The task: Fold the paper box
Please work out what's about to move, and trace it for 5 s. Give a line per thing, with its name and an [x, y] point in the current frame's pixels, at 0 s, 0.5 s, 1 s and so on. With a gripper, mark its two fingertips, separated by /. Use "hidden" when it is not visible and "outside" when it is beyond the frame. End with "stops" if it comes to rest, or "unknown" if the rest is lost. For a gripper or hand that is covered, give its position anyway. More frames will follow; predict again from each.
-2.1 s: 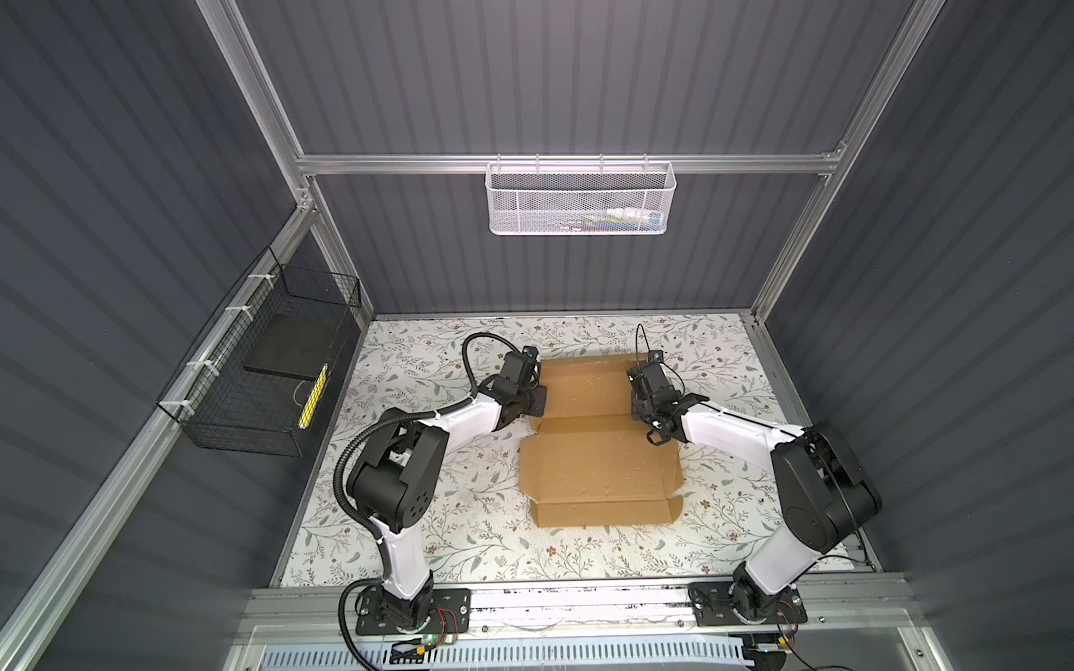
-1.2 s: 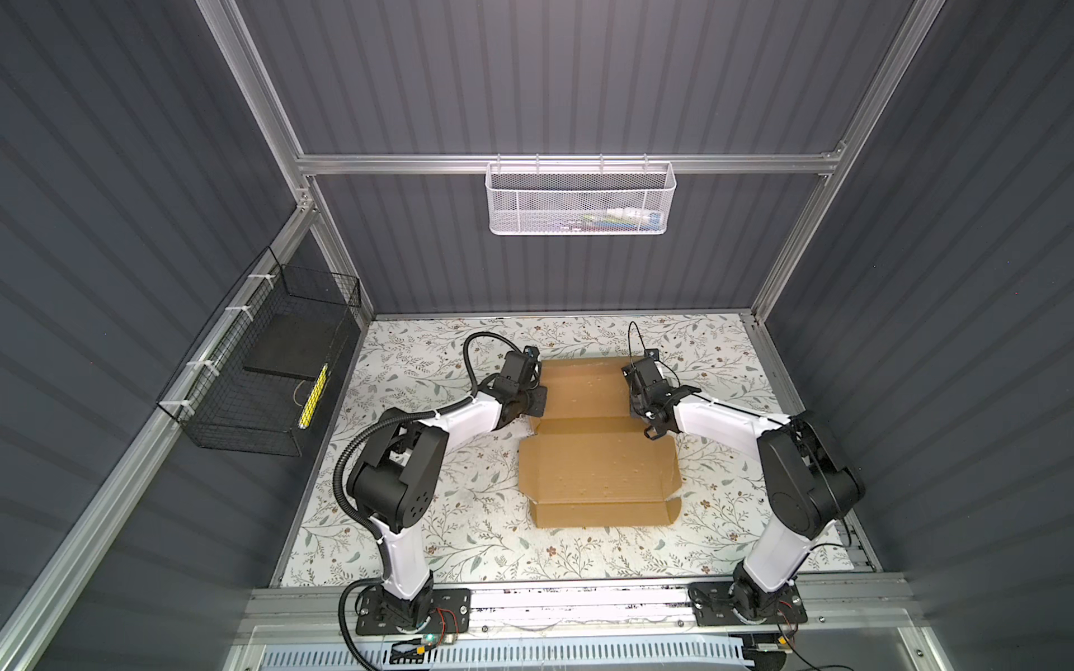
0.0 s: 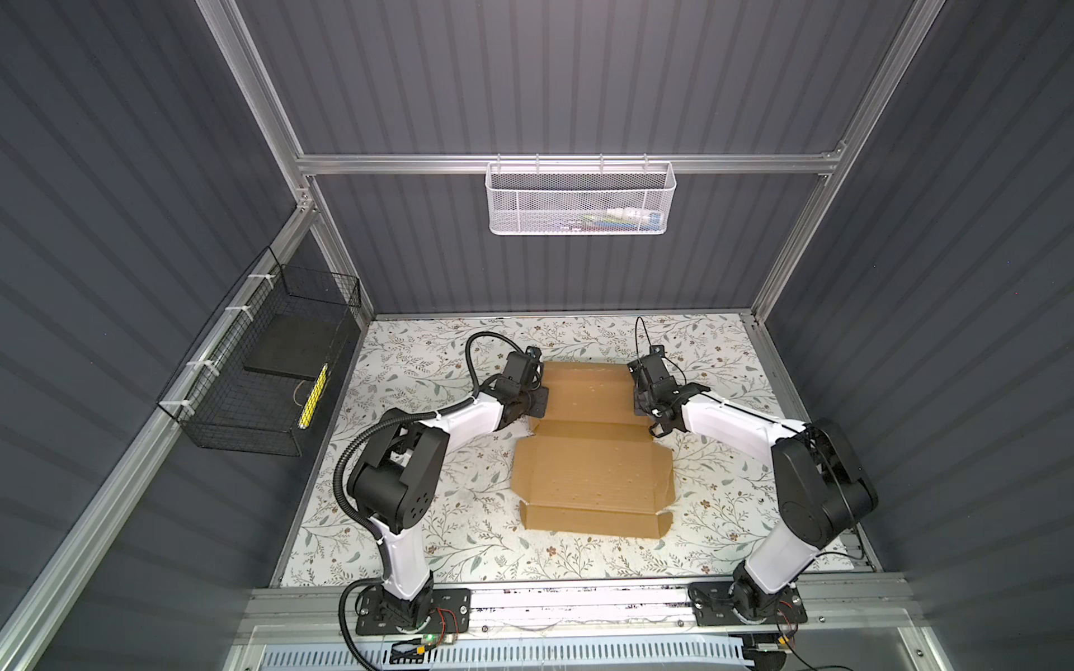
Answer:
robot's left gripper: [535, 396]/[536, 396] [535, 396]/[536, 396] [531, 397]/[532, 397] [523, 398]/[524, 398] [520, 395]/[521, 396] [514, 398]/[515, 398] stops
robot's right gripper: [651, 394]/[660, 394] [652, 393]/[657, 393] [648, 391]/[660, 391] [644, 388]/[663, 389] [648, 394]/[671, 396] [644, 388]/[667, 392] [622, 365]/[644, 370] [594, 352]/[613, 358] [583, 354]/[602, 361] [584, 362]/[603, 369] [585, 365]/[603, 371]

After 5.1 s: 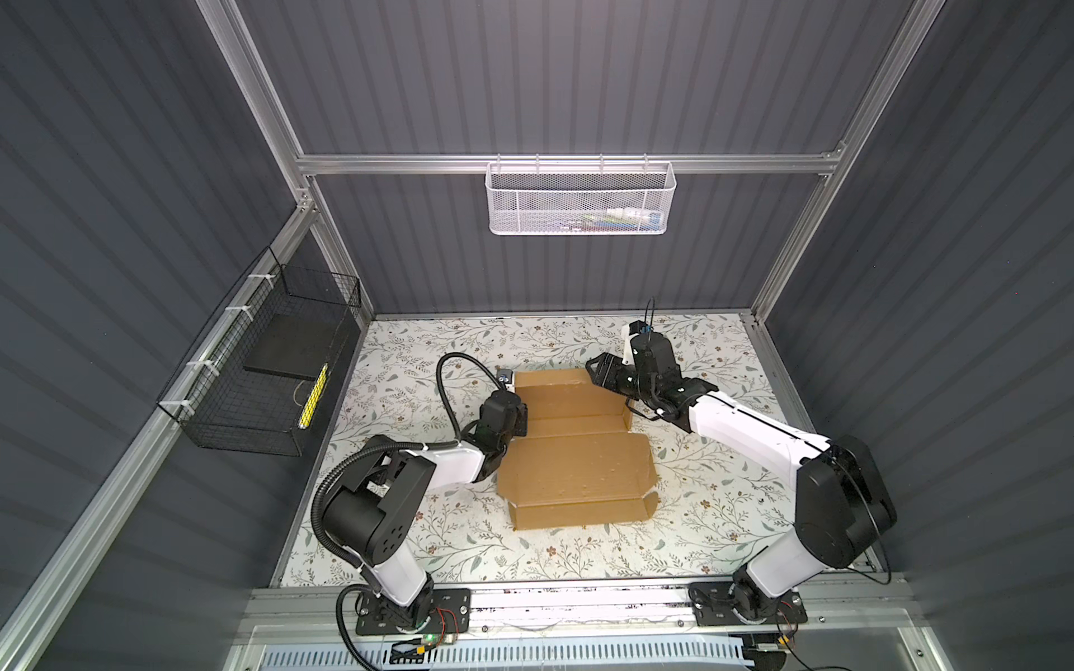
robot's left gripper: [511, 402]/[512, 402] [508, 402]/[514, 402] [506, 405]/[515, 406] [505, 410]/[518, 410] [502, 410]/[517, 410] [495, 407]/[511, 407] [480, 410]/[498, 409] [471, 421]/[490, 420] [475, 413]/[494, 412] [483, 410]/[500, 411] [495, 407]/[509, 408]
robot's right gripper: [586, 365]/[604, 372] [587, 366]/[606, 373] [590, 370]/[608, 377] [590, 371]/[608, 378] [590, 371]/[608, 378] [591, 372]/[608, 378] [592, 373]/[611, 379] [606, 374]/[628, 380] [622, 376]/[646, 379] [640, 413]/[665, 412] [641, 419]/[666, 419]

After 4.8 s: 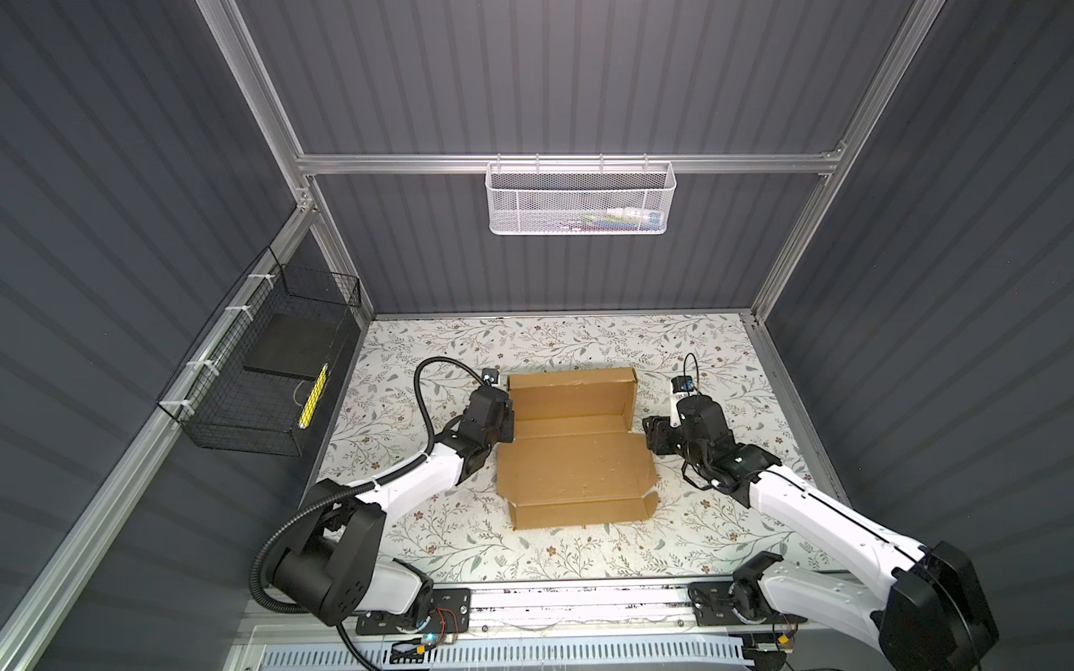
brown cardboard box: [576, 450] [578, 445] [579, 445] [579, 445] [579, 445] [577, 445] [573, 440] [569, 436] [568, 425] [570, 412] [574, 408]
robot's left gripper: [489, 410]/[505, 411] [500, 404]/[514, 405] [500, 400]/[513, 401] [497, 399]/[511, 400] [494, 401]/[508, 402] [488, 399]/[503, 400] [476, 394]/[491, 394] [477, 399]/[492, 399] [484, 394]/[500, 395] [486, 381]/[503, 383] [485, 372]/[504, 374]
robot's right gripper: [643, 421]/[668, 421] [639, 419]/[664, 419] [636, 418]/[660, 418] [630, 409]/[649, 409] [631, 403]/[644, 403] [631, 395]/[637, 395] [628, 389]/[632, 389] [630, 394]/[634, 395] [632, 395]/[636, 396] [627, 406]/[635, 407] [620, 398]/[636, 401]

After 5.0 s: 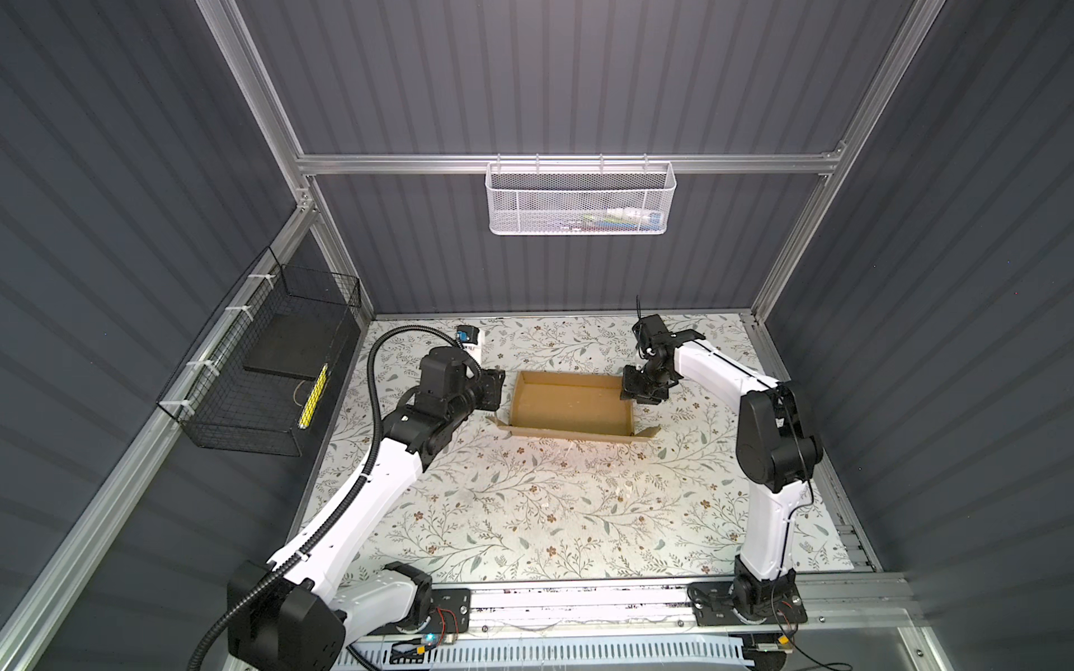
brown cardboard box: [574, 408] [574, 408] [574, 408] [574, 408] [576, 408] [577, 408] [580, 404] [584, 401] [586, 399] [591, 398] [600, 400]
robot's left gripper: [485, 372]/[504, 374] [475, 372]/[494, 372] [449, 404]/[468, 399] [464, 449]/[482, 443] [492, 454]/[509, 447] [502, 434]/[518, 427] [505, 423]/[523, 416] [503, 406]/[522, 399] [508, 392]/[527, 385] [517, 379]/[535, 373] [518, 366]/[536, 359]
robot's right gripper: [620, 398]/[636, 401] [630, 377]/[650, 382] [637, 368]/[657, 372] [634, 370]/[654, 373] [628, 374]/[647, 377] [623, 398]/[641, 398] [616, 411]/[633, 408] [608, 417]/[624, 412] [599, 428]/[615, 422] [583, 431]/[598, 425] [569, 432]/[584, 425]

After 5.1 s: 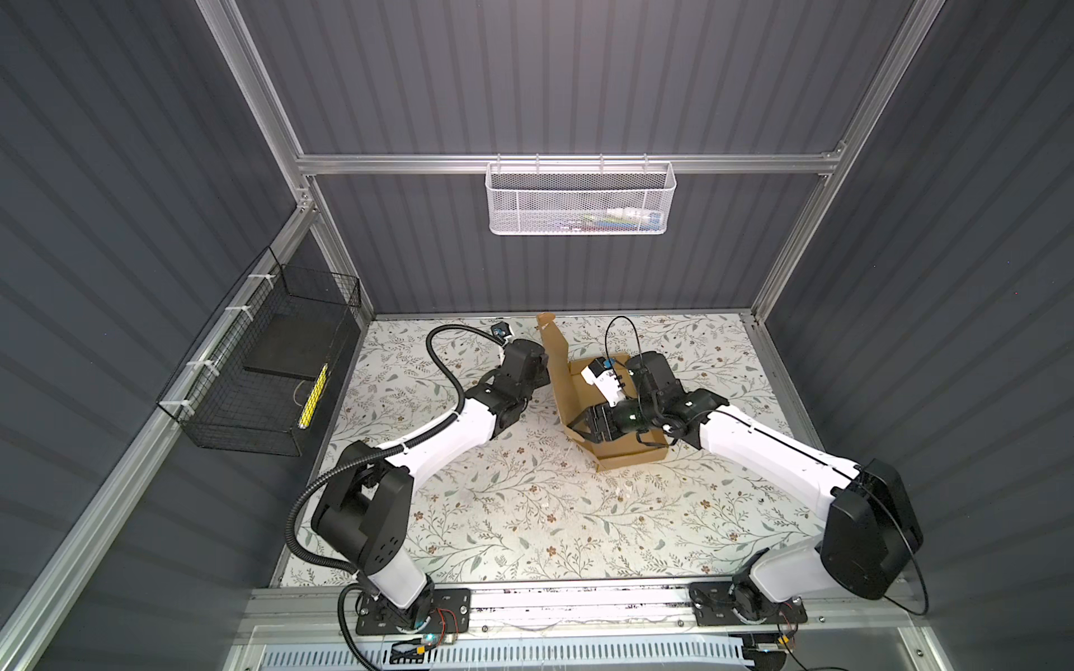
robot's left gripper: [520, 363]/[537, 356] [527, 359]/[543, 353] [532, 357]/[549, 352] [538, 350]/[555, 345] [547, 342]/[563, 337] [557, 338]/[572, 333] [568, 331]/[581, 327] [583, 327]/[595, 323] [585, 332]/[598, 329] [569, 321]/[584, 320] [565, 314]/[581, 314]
robot's right gripper: [568, 429]/[584, 423] [605, 395]/[624, 391] [660, 388]/[674, 391] [660, 406]/[670, 408] [604, 407]/[613, 407] [587, 410]/[596, 409] [571, 411]/[579, 410] [554, 415]/[562, 413] [549, 405]/[558, 404] [571, 410]/[582, 407] [595, 414]/[606, 412]

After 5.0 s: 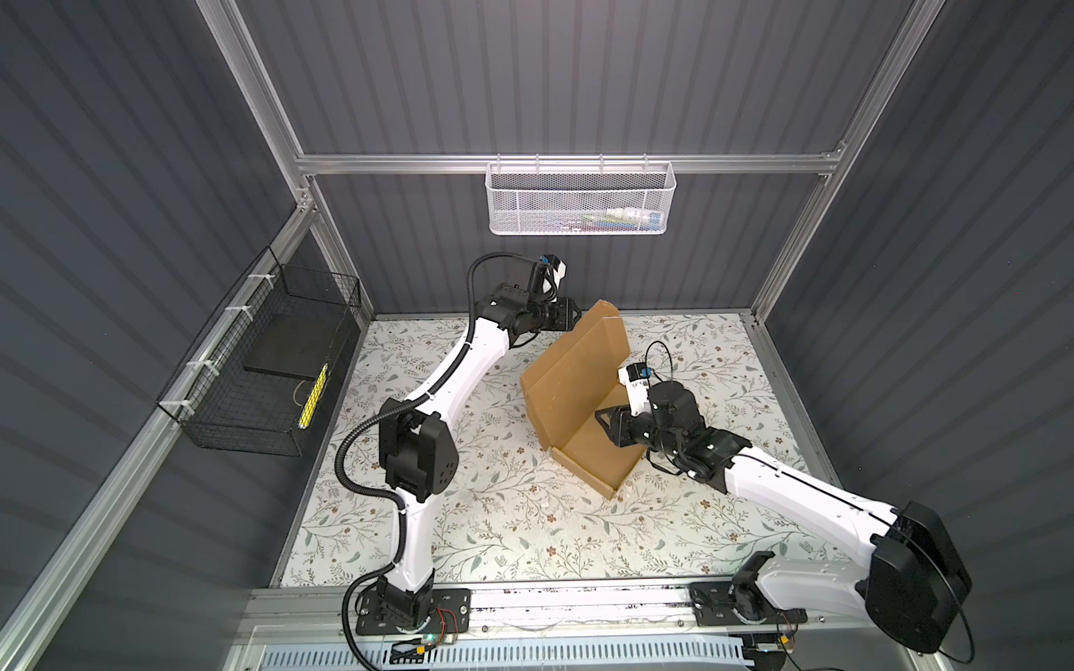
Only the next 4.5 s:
brown cardboard box: [587, 403] [587, 403] [587, 403] [590, 407] [592, 412] [584, 411] [575, 409] [576, 414] [581, 423] [584, 424]
robot's left gripper: [565, 314]/[581, 314] [571, 317]/[586, 317] [576, 337]/[588, 338] [584, 342]/[588, 343] [580, 347]/[581, 347] [575, 349]/[576, 349] [572, 349]/[573, 349] [579, 356]/[580, 356] [588, 362]/[588, 363] [592, 365]/[592, 366]
robot's right gripper: [595, 414]/[606, 412] [603, 413]/[614, 411] [620, 406]/[632, 406] [644, 401]/[656, 401] [650, 399]/[664, 400] [651, 397]/[670, 398] [646, 382]/[667, 378] [644, 379]/[665, 371] [644, 370]/[663, 361] [639, 369]/[656, 360]

